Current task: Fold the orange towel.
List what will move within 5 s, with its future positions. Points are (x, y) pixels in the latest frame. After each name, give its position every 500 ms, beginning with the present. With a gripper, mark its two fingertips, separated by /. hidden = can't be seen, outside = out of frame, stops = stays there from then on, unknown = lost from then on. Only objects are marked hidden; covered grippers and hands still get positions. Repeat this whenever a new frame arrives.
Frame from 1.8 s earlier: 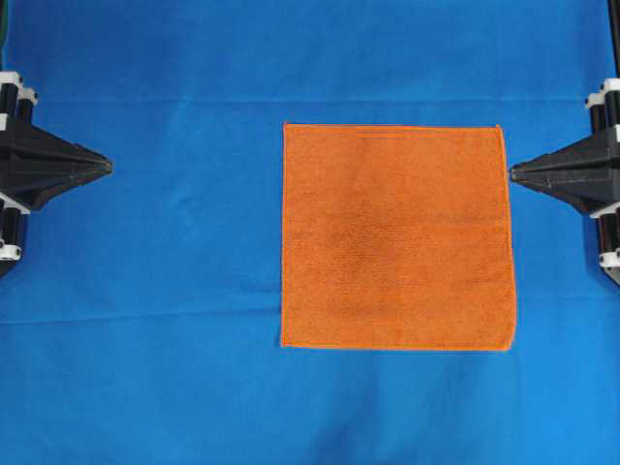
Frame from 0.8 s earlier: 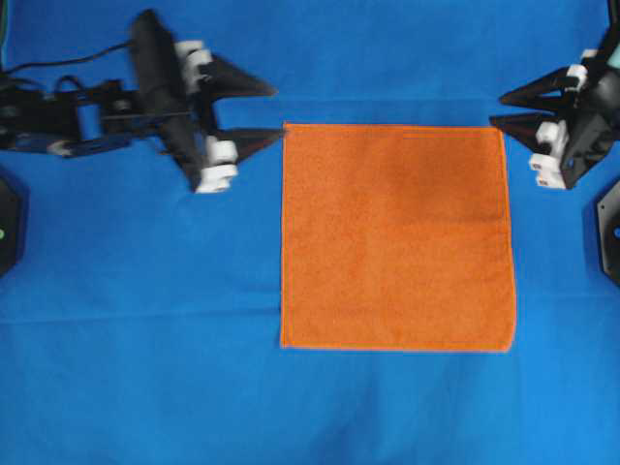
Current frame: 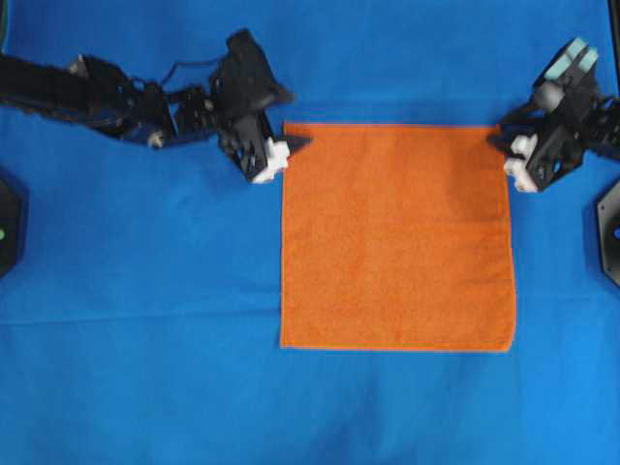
orange towel: (397, 237) (396, 235) (396, 236) (397, 238) (399, 260) (400, 285) (398, 293) stops
robot's left gripper: (296, 96)/(315, 143) (304, 127)/(306, 130) (303, 132)/(304, 136) (305, 135)/(306, 138) (307, 210)/(308, 214) (305, 313)/(304, 317) (301, 331)/(300, 335) (305, 305)/(300, 342) (304, 251)/(298, 300) (304, 220)/(302, 265) (300, 218)/(300, 260)
robot's right gripper: (484, 148)/(511, 113) (489, 137)/(499, 125) (492, 130)/(501, 118) (498, 127)/(508, 114) (497, 205)/(504, 191) (514, 306)/(517, 289) (506, 346)/(508, 329) (504, 351)/(507, 325) (494, 304)/(504, 250) (494, 262)/(512, 212) (489, 266)/(506, 217)

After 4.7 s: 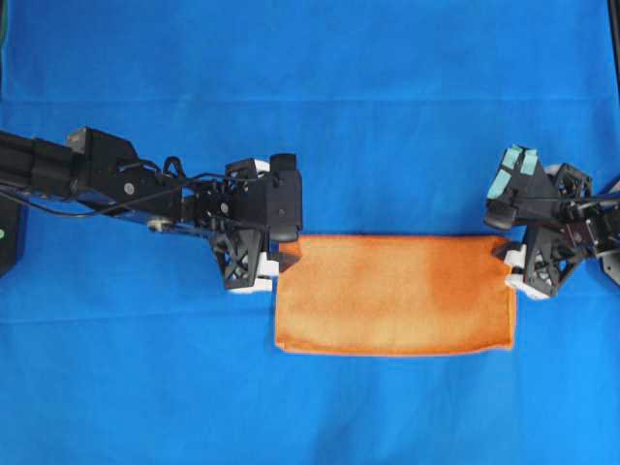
orange towel: (395, 294) (393, 292) (392, 290) (394, 274) (405, 238) (401, 216) (387, 199) (389, 192) (413, 194) (398, 198) (346, 206)
robot's left gripper: (300, 216)/(300, 260) (298, 227)/(298, 254) (298, 246)/(297, 252) (298, 235)/(297, 240) (298, 229)/(298, 235) (322, 255)/(321, 262) (376, 283)/(375, 289) (388, 285)/(386, 292) (453, 293)/(451, 300) (413, 294)/(411, 300) (325, 289)/(325, 295)
robot's right gripper: (491, 265)/(509, 216) (491, 256)/(500, 229) (488, 254)/(493, 237) (494, 240)/(499, 222) (507, 233)/(512, 213) (483, 140)/(493, 123) (407, 83)/(417, 65) (372, 69)/(381, 50) (407, 68)/(417, 49) (374, 90)/(381, 72) (319, 103)/(324, 85)

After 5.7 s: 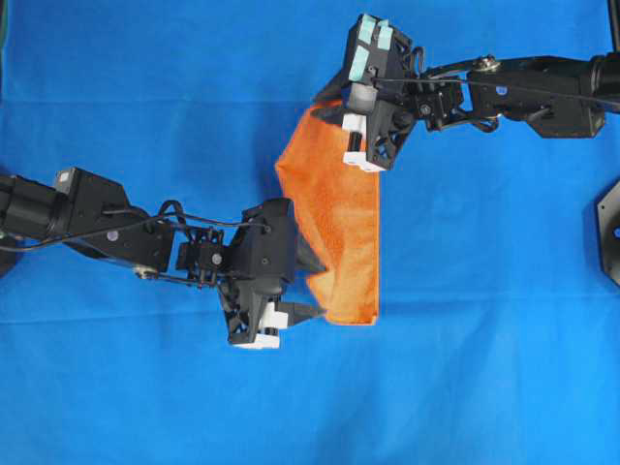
orange towel: (336, 206) (330, 201) (320, 210) (320, 210) (320, 210) (320, 210) (320, 210) (326, 198) (332, 186) (337, 174) (340, 171)
robot's left gripper: (329, 272)/(325, 312) (304, 255)/(297, 316) (241, 216)/(234, 282) (184, 155)/(184, 219) (201, 151)/(202, 215) (247, 80)/(264, 132) (272, 76)/(293, 120) (284, 104)/(288, 112) (291, 115)/(292, 120) (297, 75)/(299, 80) (296, 69)/(298, 74)
robot's right gripper: (310, 128)/(317, 88) (315, 130)/(327, 71) (376, 147)/(388, 81) (426, 201)/(429, 133) (423, 193)/(428, 127) (381, 118)/(403, 66) (364, 128)/(386, 84) (367, 128)/(373, 113) (368, 124)/(375, 108) (382, 79)/(391, 62) (384, 75)/(393, 59)

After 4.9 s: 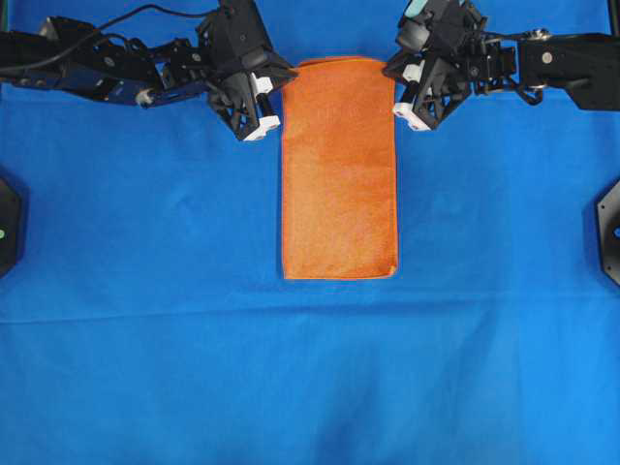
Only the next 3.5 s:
orange towel: (339, 170) (342, 181) (342, 210) (341, 219) stops
robot's left gripper: (296, 71)/(297, 76) (308, 106)/(309, 112) (300, 191)/(300, 196) (297, 249)/(297, 254) (299, 237)/(296, 268) (284, 218)/(279, 269) (210, 189)/(203, 248) (121, 168)/(115, 227)
robot's right gripper: (383, 77)/(391, 60) (391, 108)/(399, 89) (403, 189)/(408, 170) (399, 241)/(402, 222) (393, 264)/(403, 210) (398, 254)/(406, 195) (467, 211)/(477, 144) (520, 210)/(528, 144)

